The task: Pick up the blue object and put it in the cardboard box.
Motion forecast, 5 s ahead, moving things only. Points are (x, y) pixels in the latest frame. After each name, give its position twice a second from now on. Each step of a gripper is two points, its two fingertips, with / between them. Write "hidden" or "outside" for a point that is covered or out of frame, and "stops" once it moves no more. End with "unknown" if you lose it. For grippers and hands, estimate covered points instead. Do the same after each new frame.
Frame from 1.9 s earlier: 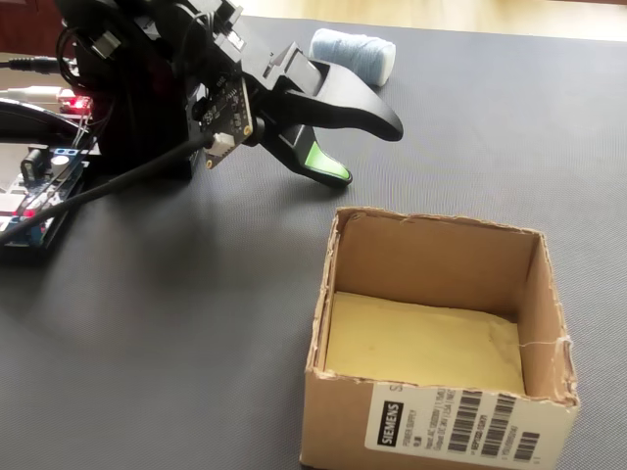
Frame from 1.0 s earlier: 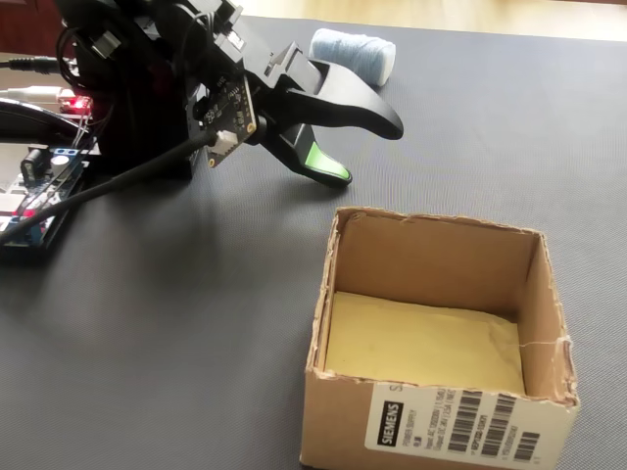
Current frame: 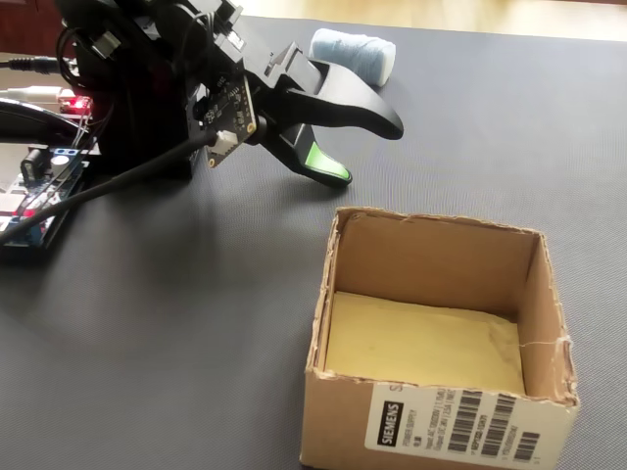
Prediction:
black gripper with green pads: (350, 180)/(400, 135) (350, 180)/(400, 135) (350, 180)/(400, 135) (350, 180)/(400, 135) (350, 180)/(400, 135) (350, 166)/(400, 116) (341, 143)/(387, 87) (321, 106)/(359, 45) (326, 76)/(363, 20) (332, 75)/(376, 23) (331, 83)/(378, 34)

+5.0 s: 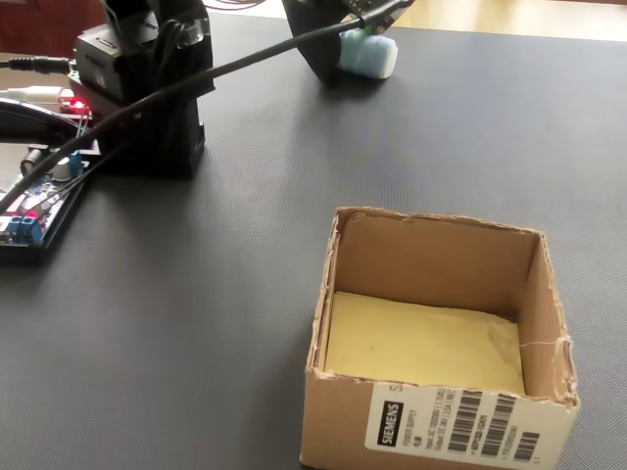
light blue yarn spool: (358, 52) (362, 53) (377, 57) (413, 30) (439, 13) (455, 42) (499, 93) (484, 158) (452, 226) (439, 304) (438, 335)
black gripper with green pads: (331, 83)/(378, 34) (341, 78)/(374, 41) (356, 82)/(387, 44) (391, 55)/(426, 15) (418, 39)/(461, 0) (431, 64)/(484, 21) (457, 110)/(530, 88) (447, 167)/(512, 163) (427, 226)/(477, 236) (429, 243)/(476, 238) (482, 140)/(539, 92)

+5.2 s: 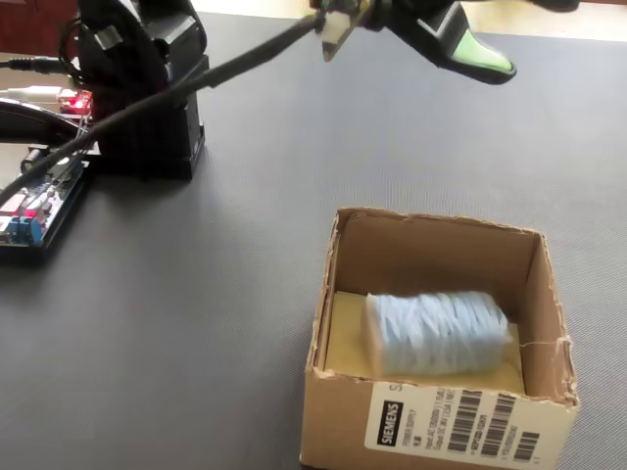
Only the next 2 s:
black gripper with green pads: (513, 74)/(575, 7) (456, 93)/(510, 26) (387, 139)/(438, 84) (352, 174)/(404, 129) (352, 175)/(402, 129)

